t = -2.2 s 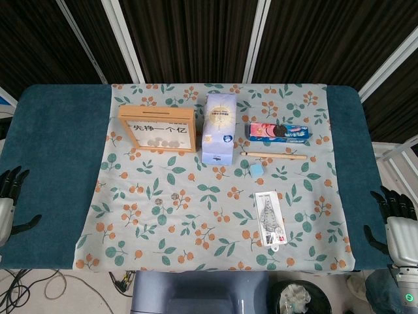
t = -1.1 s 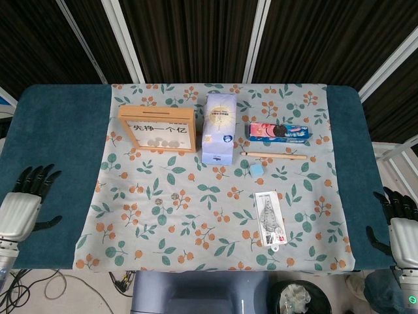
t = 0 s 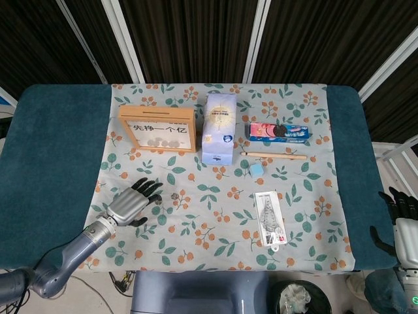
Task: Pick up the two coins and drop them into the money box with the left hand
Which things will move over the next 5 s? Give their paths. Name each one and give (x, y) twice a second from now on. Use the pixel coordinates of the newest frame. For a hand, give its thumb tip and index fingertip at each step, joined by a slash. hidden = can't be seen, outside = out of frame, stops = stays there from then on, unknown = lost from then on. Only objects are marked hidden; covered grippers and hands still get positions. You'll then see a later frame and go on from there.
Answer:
left hand: (147, 218)/(160, 200) (146, 213)/(157, 199) (148, 213)/(159, 200) (149, 213)/(160, 201) (150, 213)/(159, 202) (149, 212)/(158, 203) (148, 211)/(156, 203) (150, 209)/(154, 203) (152, 207)/(154, 203) (142, 188)/(144, 184) (125, 146)/(127, 141)

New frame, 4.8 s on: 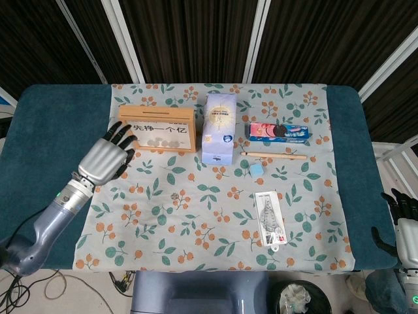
left hand: (126, 166)/(128, 162) (124, 116)/(125, 111) (134, 103)/(136, 97) (146, 105)/(149, 98) (148, 105)/(151, 98) (152, 107)/(154, 101) (155, 108)/(157, 102) (156, 109)/(159, 104) stops
right hand: (373, 228)/(381, 193) (373, 227)/(382, 192) (377, 226)/(386, 192) (381, 226)/(391, 192) (382, 226)/(393, 192) (382, 226)/(394, 192) (384, 226)/(395, 192) (384, 225)/(397, 191) stops

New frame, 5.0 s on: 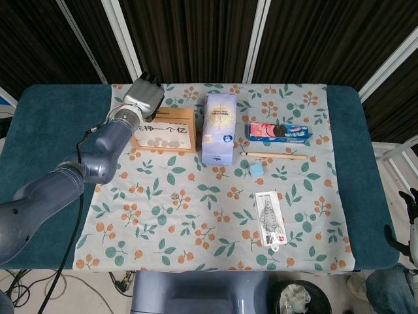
left hand: (157, 111)/(159, 105) (157, 112)/(160, 105) (164, 107)/(167, 99) (168, 120)/(171, 112) (168, 172)/(173, 165) (178, 201)/(185, 195) (176, 202)/(184, 194) (173, 201)/(180, 194) (171, 201)/(179, 194) stops

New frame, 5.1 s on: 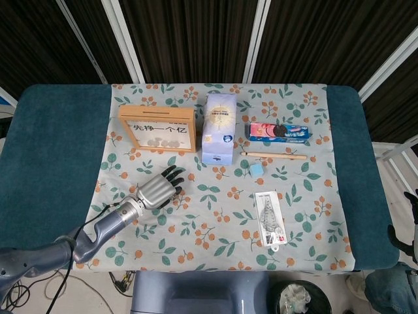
left hand: (170, 200)/(176, 194) (168, 200)/(175, 194) (167, 200)/(174, 194) (167, 201)/(174, 195) (169, 200)/(174, 196) (170, 200)/(174, 196) (170, 200)/(174, 196) (170, 200)/(174, 197) (170, 199)/(174, 196) (170, 192)/(174, 188) (178, 168)/(180, 164)

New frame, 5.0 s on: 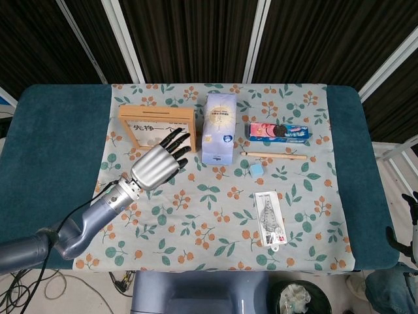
left hand: (178, 171)/(180, 167) (172, 124)/(174, 119) (161, 92)/(164, 87) (159, 99)/(162, 93) (157, 106)/(159, 100) (156, 108)/(159, 102) (156, 110)/(160, 104) stops

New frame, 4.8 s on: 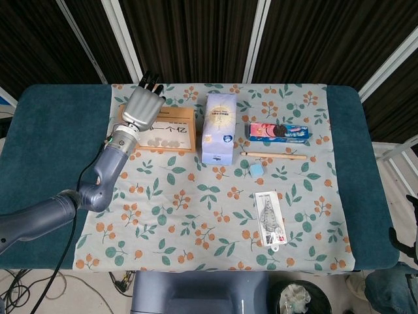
left hand: (157, 111)/(161, 105) (157, 111)/(161, 105) (157, 111)/(161, 105) (157, 111)/(161, 105) (157, 111)/(161, 105) (156, 111)/(161, 105) (155, 111)/(160, 104) (154, 110)/(159, 102) (153, 103)/(153, 97) (85, 158)/(89, 130) (71, 200)/(71, 167)
right hand: (391, 228)/(407, 196) (391, 228)/(407, 196) (391, 228)/(407, 196) (391, 228)/(406, 196) (391, 228)/(406, 196) (391, 229)/(406, 196) (391, 229)/(406, 196) (391, 229)/(407, 196) (390, 228)/(406, 196) (379, 226)/(388, 190) (364, 228)/(361, 193)

